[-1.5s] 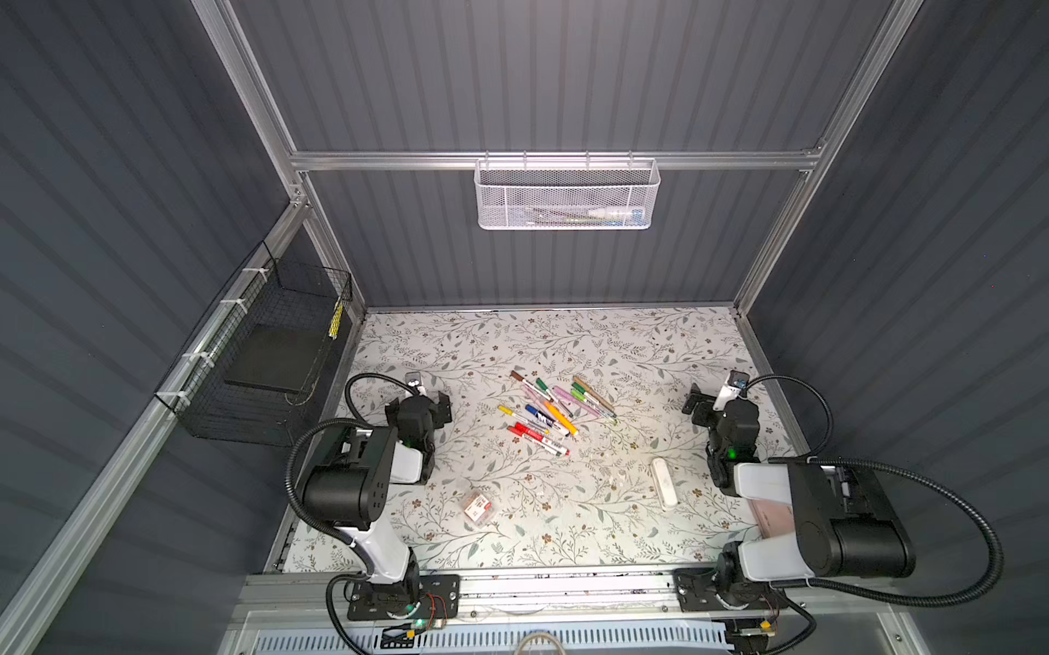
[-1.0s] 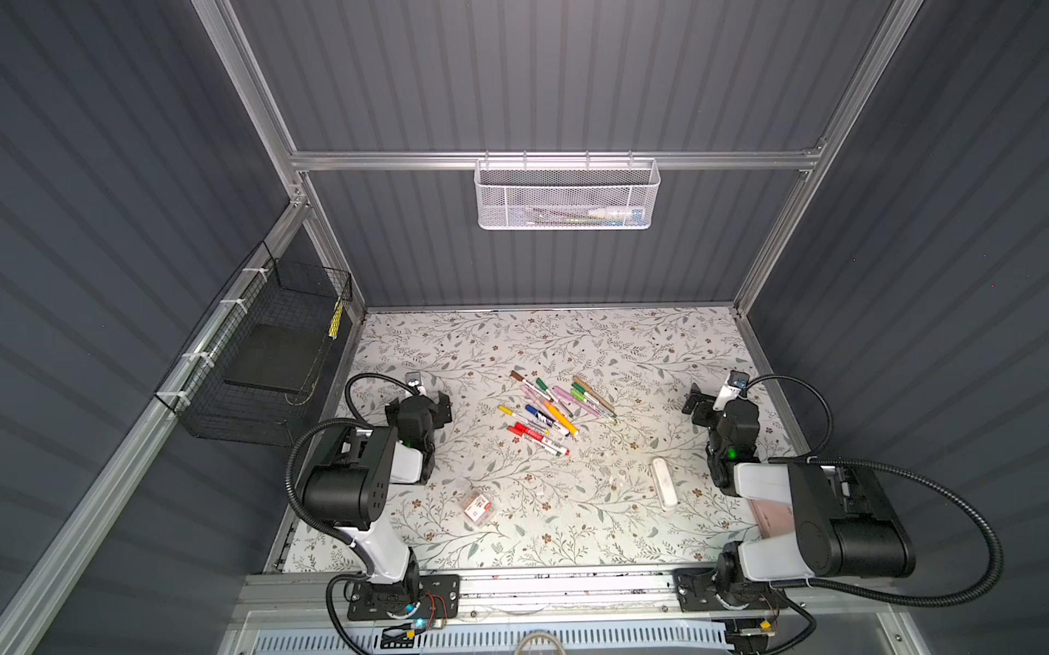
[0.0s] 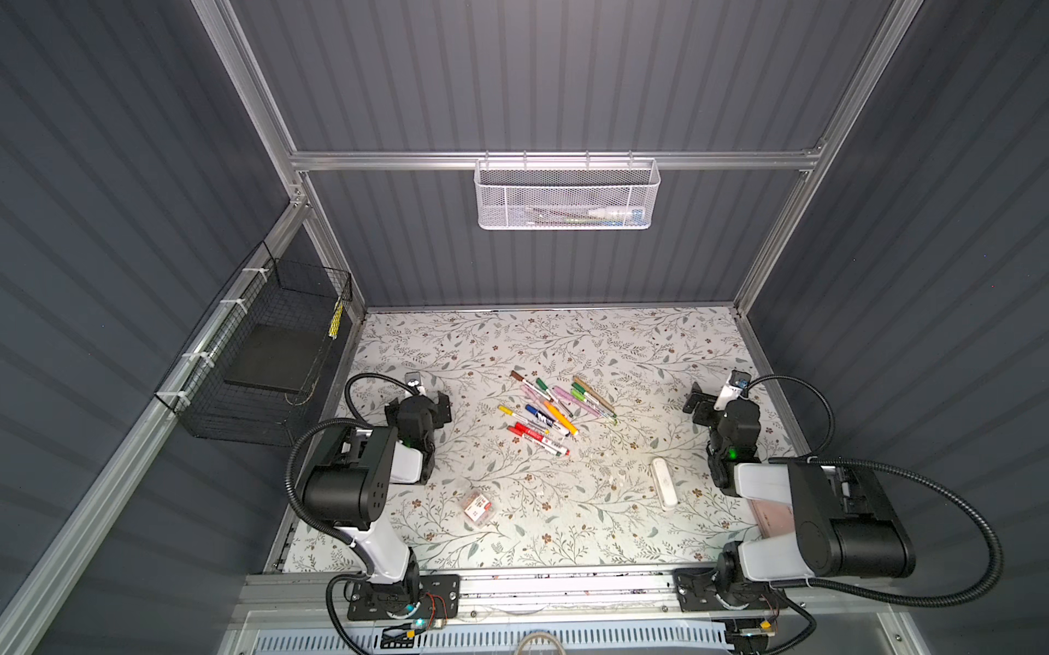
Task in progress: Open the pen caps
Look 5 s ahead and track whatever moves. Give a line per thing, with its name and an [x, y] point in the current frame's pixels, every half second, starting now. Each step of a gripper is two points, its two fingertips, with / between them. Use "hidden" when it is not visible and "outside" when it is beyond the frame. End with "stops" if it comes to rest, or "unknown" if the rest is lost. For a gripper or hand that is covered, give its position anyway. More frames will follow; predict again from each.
tan pen: [595, 395] [595, 395] [595, 395] [595, 395] [595, 395] [595, 395] [595, 395] [596, 395] [598, 393] [601, 375] [573, 356]
tan pen cap: [580, 382] [580, 382] [580, 382] [580, 382] [580, 382] [580, 382] [580, 382] [583, 380] [586, 379] [592, 360] [566, 337]
robot's left gripper: [400, 400]/[438, 394] [401, 338]/[444, 338] [408, 373]/[451, 379] [400, 389]/[440, 389] [391, 392]/[431, 388] [388, 392]/[427, 387] [384, 393]/[424, 387] [386, 392]/[425, 386] [386, 392]/[425, 385] [388, 382]/[426, 376] [444, 318]/[463, 314]
robot's right gripper: [695, 385]/[736, 394] [705, 356]/[749, 367] [637, 346]/[677, 345] [606, 373]/[630, 365] [604, 384]/[616, 380] [594, 387]/[603, 383] [592, 391]/[600, 388] [594, 397]/[600, 394] [596, 398]/[600, 396] [604, 389]/[607, 387] [575, 359]/[578, 358]

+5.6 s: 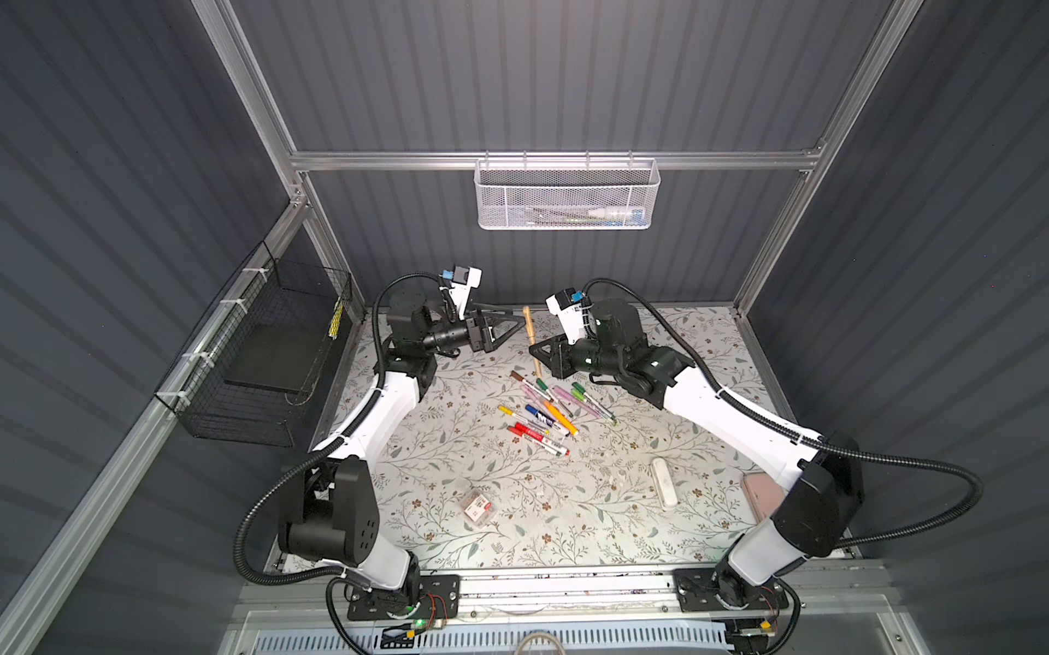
tan pen: [534, 341] [529, 339] [524, 337] [520, 336] [520, 334] [520, 331] [521, 337] [521, 352] [527, 390] [568, 381] [638, 376]
tan pen cap: [528, 318] [522, 315] [517, 313] [511, 311] [511, 309] [511, 306] [515, 313] [506, 307] [465, 268] [463, 301] [459, 376]
robot's left gripper: [514, 312]/[526, 321] [516, 318]/[526, 324] [514, 311]/[523, 314] [518, 312]/[523, 314] [520, 312]/[522, 312] [520, 308]/[522, 308] [522, 320]/[524, 320] [520, 314]/[522, 314] [467, 254]/[470, 255] [466, 304]/[470, 304] [459, 386]/[463, 385]
robot's right gripper: [530, 350]/[533, 349] [522, 338]/[525, 336] [519, 339]/[523, 337] [515, 339]/[519, 338] [508, 341]/[523, 334] [512, 336]/[517, 334] [517, 351]/[520, 350] [512, 347]/[516, 346] [520, 404]/[524, 402] [565, 379]/[569, 378] [640, 384]/[644, 384]

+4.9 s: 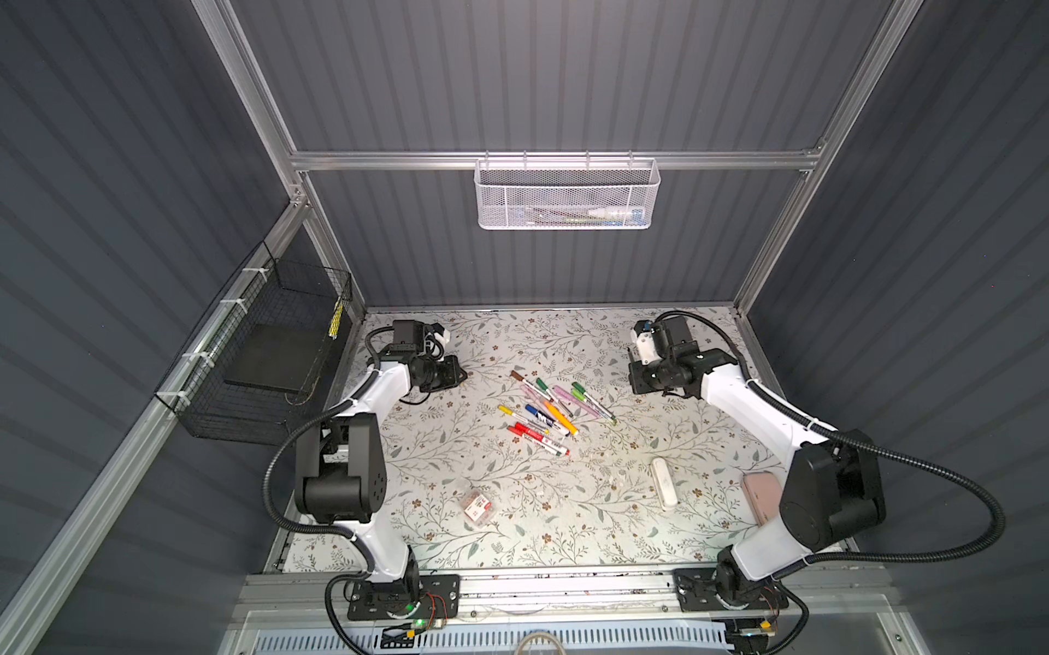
tan pen: [633, 373] [659, 386] [666, 388] [666, 391] [666, 397] [667, 403] stops
tan pen cap: [461, 373] [451, 386] [448, 393] stops
robot's left gripper: [462, 377]/[466, 376] [449, 392]/[453, 391] [440, 394]/[449, 392] [428, 391]/[457, 387] [414, 370]/[453, 370] [396, 372]/[432, 366] [387, 371]/[422, 363] [389, 373]/[424, 365] [385, 372]/[420, 363] stops
robot's right gripper: [631, 379]/[635, 379] [661, 398]/[665, 398] [667, 397]/[670, 397] [666, 400]/[670, 401] [667, 410]/[671, 410] [668, 413]/[672, 413] [666, 411]/[676, 412] [622, 370]/[640, 366] [595, 393]/[609, 388] [595, 403]/[605, 398] [595, 401]/[603, 398]

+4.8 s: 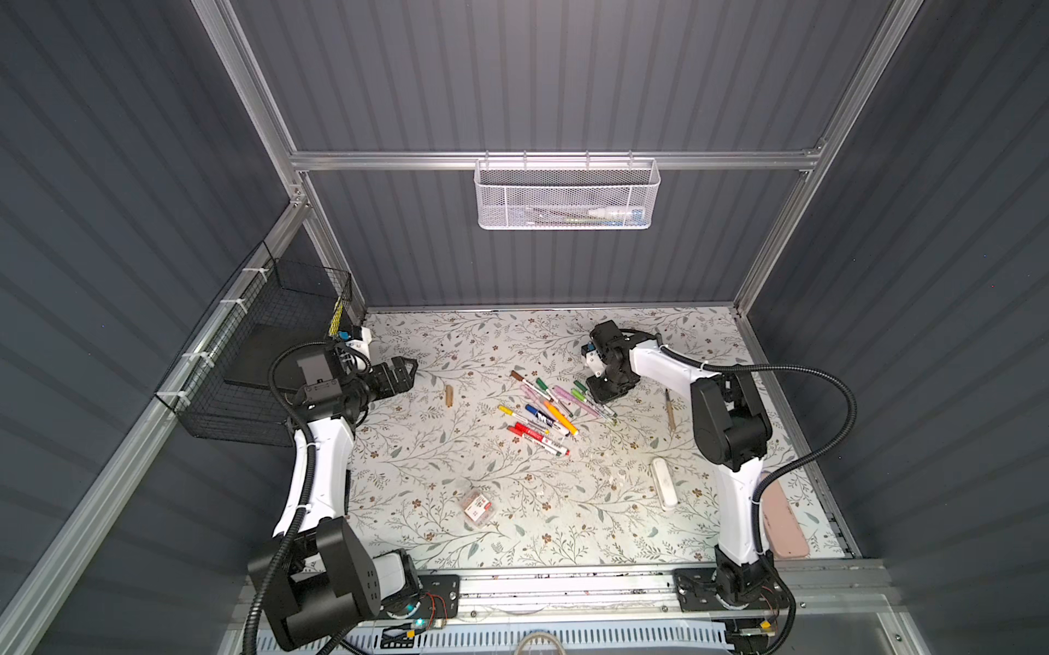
white pen with dark green tip: [595, 401] [597, 400] [597, 398] [598, 362] [550, 359] [512, 354] [505, 347] [505, 347] [505, 347] [505, 348] [505, 374]
dark green pen cap: [579, 386] [580, 385] [585, 380] [588, 342] [545, 338] [510, 330] [502, 320] stops
robot's left gripper: [380, 373]/[415, 363] [378, 372]/[413, 362] [377, 372]/[413, 362] [406, 353]/[432, 345] [474, 305]/[487, 308] [503, 313]/[511, 321] [505, 323]/[509, 325] [506, 320]/[507, 321] [506, 320]/[507, 321] [505, 320]/[506, 320] [509, 331]/[510, 331]
robot's right gripper: [595, 401]/[603, 398] [594, 403]/[601, 400] [596, 400]/[599, 399] [597, 367]/[600, 366] [535, 362]/[537, 361] [510, 357]/[512, 357] [503, 352]/[505, 352] [502, 351]/[504, 351] [501, 353]/[505, 351] [493, 353]/[495, 352] [496, 369]/[497, 369]

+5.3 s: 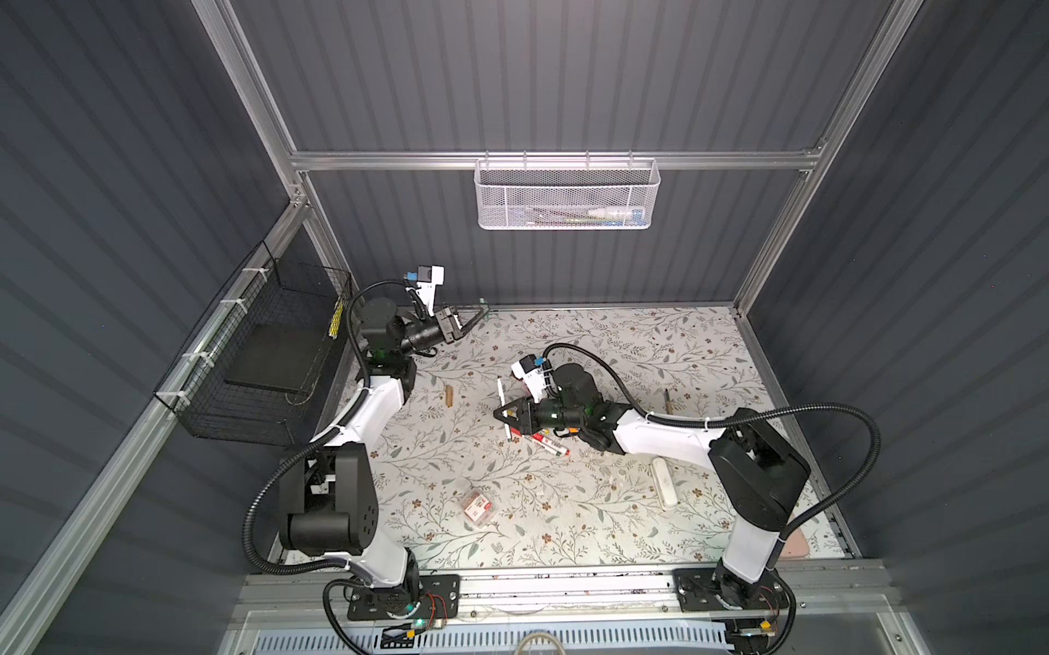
white pen with dark green tip: [503, 408] [539, 399] [593, 394] [619, 393] [639, 394] [653, 398] [659, 401] stops
dark green pen cap: [483, 308] [472, 327] [462, 379] [458, 393] stops
robot's left gripper: [486, 306]/[487, 306] [471, 327]/[474, 326] [464, 390]/[468, 389] [456, 397]/[460, 397] [452, 389]/[467, 388] [436, 364]/[469, 369] [400, 366]/[436, 362] [399, 369]/[434, 362] stops
robot's right gripper: [495, 414]/[497, 413] [538, 392]/[540, 391] [591, 391]/[594, 391] [611, 396]/[614, 396] [635, 398]/[639, 398] [647, 406]/[651, 406] [656, 408]/[660, 408] [658, 408]/[663, 408] [659, 408]/[667, 408] [643, 385]/[657, 386] [607, 388]/[621, 386]

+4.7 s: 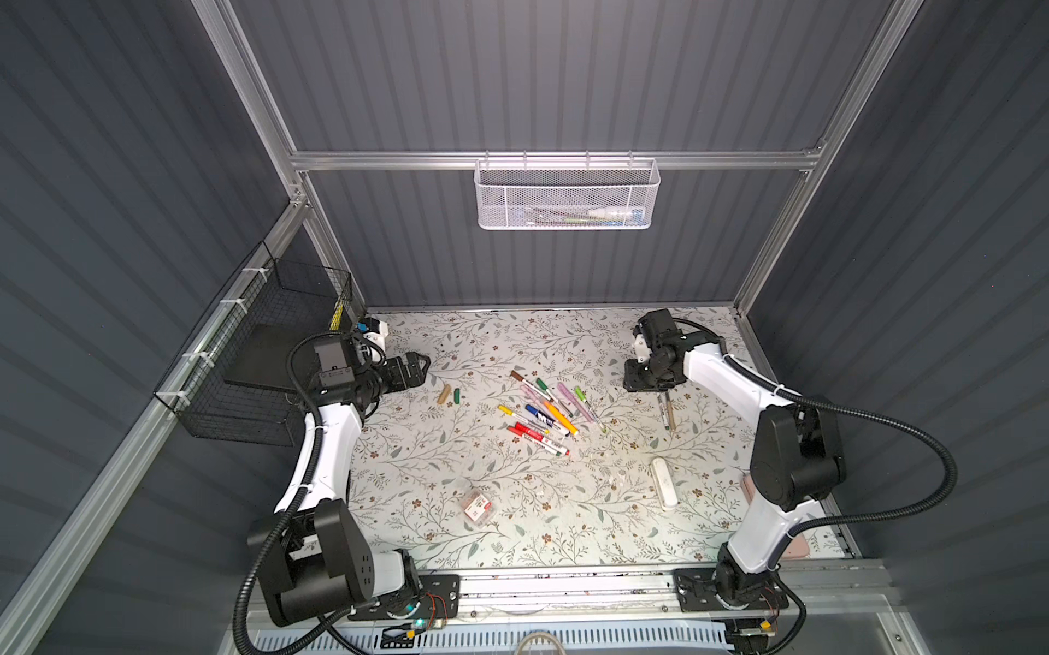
white pen with lime green cap: [590, 408] [590, 408] [590, 408] [590, 407] [590, 405] [595, 384] [560, 372] [530, 367] [513, 367] stops
robot's left gripper: [393, 368]/[428, 361] [389, 369]/[424, 361] [387, 369]/[422, 360] [387, 369]/[422, 360] [388, 369]/[422, 360] [403, 359]/[432, 351] [449, 330]/[467, 324] [499, 345]/[515, 344] [509, 353]/[522, 351] stops
robot's right gripper: [624, 385]/[640, 385] [600, 394]/[613, 392] [585, 403]/[596, 401] [587, 410]/[596, 407] [594, 411]/[597, 410] [608, 392]/[611, 391] [560, 375]/[563, 375] [525, 372]/[528, 372] [509, 372]/[512, 372] stops

